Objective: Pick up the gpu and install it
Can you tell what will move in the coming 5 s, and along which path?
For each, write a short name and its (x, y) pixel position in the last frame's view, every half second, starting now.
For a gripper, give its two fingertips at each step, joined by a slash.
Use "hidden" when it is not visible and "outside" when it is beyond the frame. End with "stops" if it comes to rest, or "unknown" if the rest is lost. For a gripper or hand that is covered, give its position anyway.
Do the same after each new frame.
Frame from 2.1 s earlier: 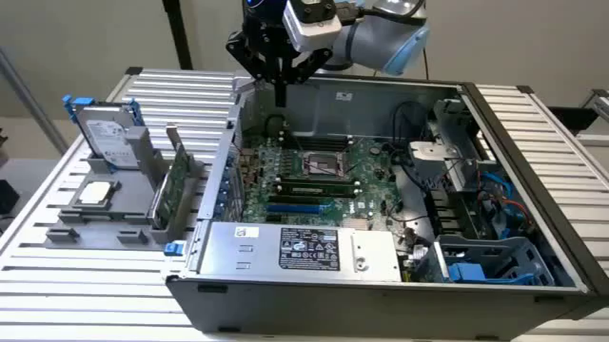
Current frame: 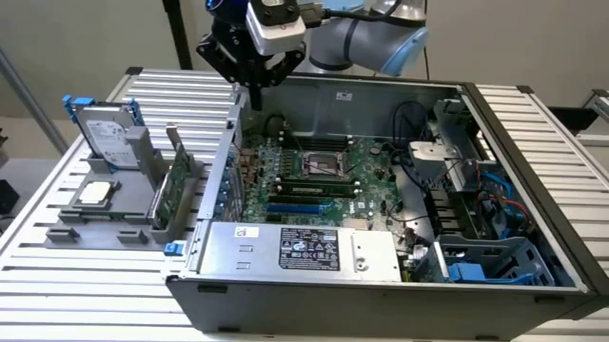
gripper: (259, 108)/(259, 108) (242, 110)/(242, 110) (225, 113)/(225, 113) (207, 115)/(207, 115) (189, 118)/(189, 118) (173, 123)/(173, 123) (157, 128)/(157, 128) (150, 130)/(150, 130) (150, 130)/(150, 130) (150, 130)/(150, 130) (178, 124)/(115, 121)

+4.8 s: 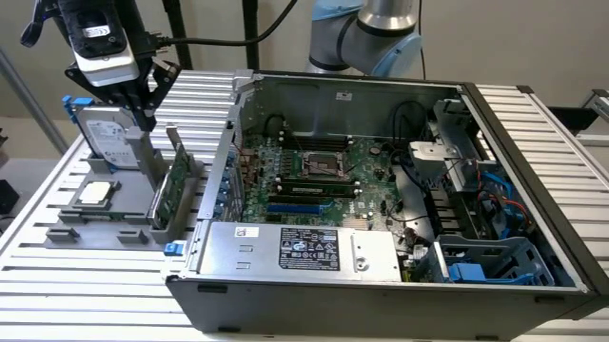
gripper: (150, 130)/(150, 130) (178, 124)/(115, 121) (177, 125)/(114, 122) (174, 130)/(112, 127) (171, 135)/(110, 132) (173, 140)/(113, 137) (175, 145)/(116, 142) (178, 150)/(119, 147) (180, 154)/(123, 151) (183, 159)/(126, 156) (184, 163)/(128, 160)

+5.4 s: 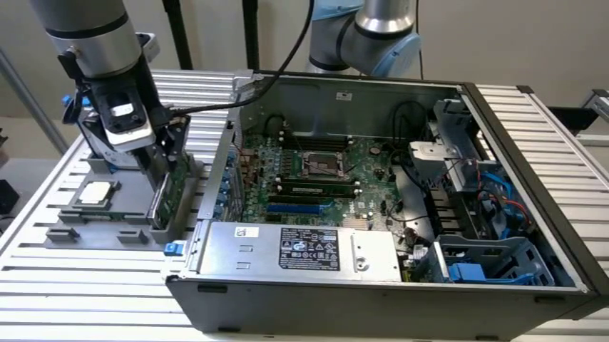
gripper: (185, 166)/(130, 164) (186, 170)/(132, 168) (188, 174)/(134, 171) (188, 175)/(136, 173) (188, 177)/(136, 175) (189, 179)/(139, 178) (190, 180)/(139, 179) (190, 181)/(140, 180) (168, 186)/(168, 186) stops

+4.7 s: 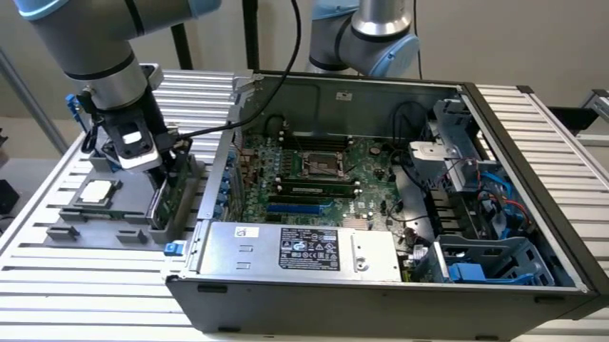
green graphics card: (170, 188) (170, 188) (170, 188) (170, 188) (170, 188) (170, 188) (168, 183) (166, 177) (166, 169) (165, 161) (166, 153)
gripper: (168, 186)/(168, 186) (168, 186)/(168, 186) (168, 186)/(168, 186) (168, 185)/(168, 185) (168, 186)/(168, 186) (168, 186)/(168, 186) (166, 182)/(166, 182) (163, 173)/(163, 173) (159, 163)/(159, 163) (158, 153)/(158, 153) (164, 143)/(164, 143)

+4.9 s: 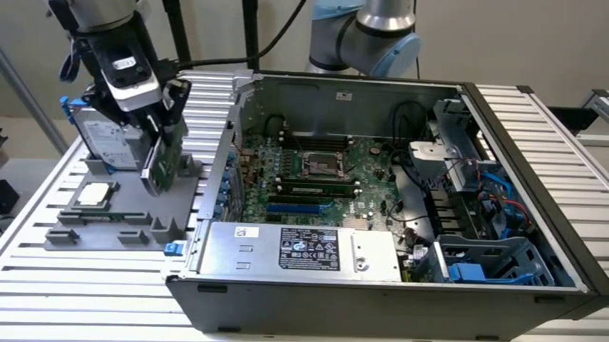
green graphics card: (165, 155) (171, 146) (178, 137) (185, 125) (196, 115) (209, 109) (224, 109) (240, 110) (259, 112) (277, 114) (294, 118)
gripper: (163, 145)/(163, 145) (170, 134)/(170, 134) (178, 122)/(178, 122) (186, 109)/(186, 109) (196, 95)/(196, 95) (211, 91)/(211, 91) (228, 92)/(228, 92) (245, 92)/(245, 92) (262, 95)/(262, 95) (280, 98)/(280, 98) (298, 102)/(298, 102)

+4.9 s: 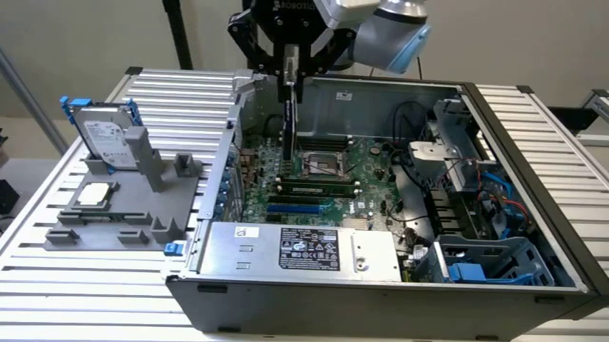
green graphics card: (290, 117) (311, 122) (323, 127) (330, 131) stops
gripper: (294, 101)/(294, 101) (312, 105)/(312, 105) (326, 111)/(326, 111) (329, 115)/(329, 115) (329, 116)/(329, 116) (329, 116)/(329, 116) (329, 116)/(329, 116) (329, 116)/(329, 116) (329, 118)/(329, 118) (329, 120)/(329, 120) (328, 123)/(328, 123)

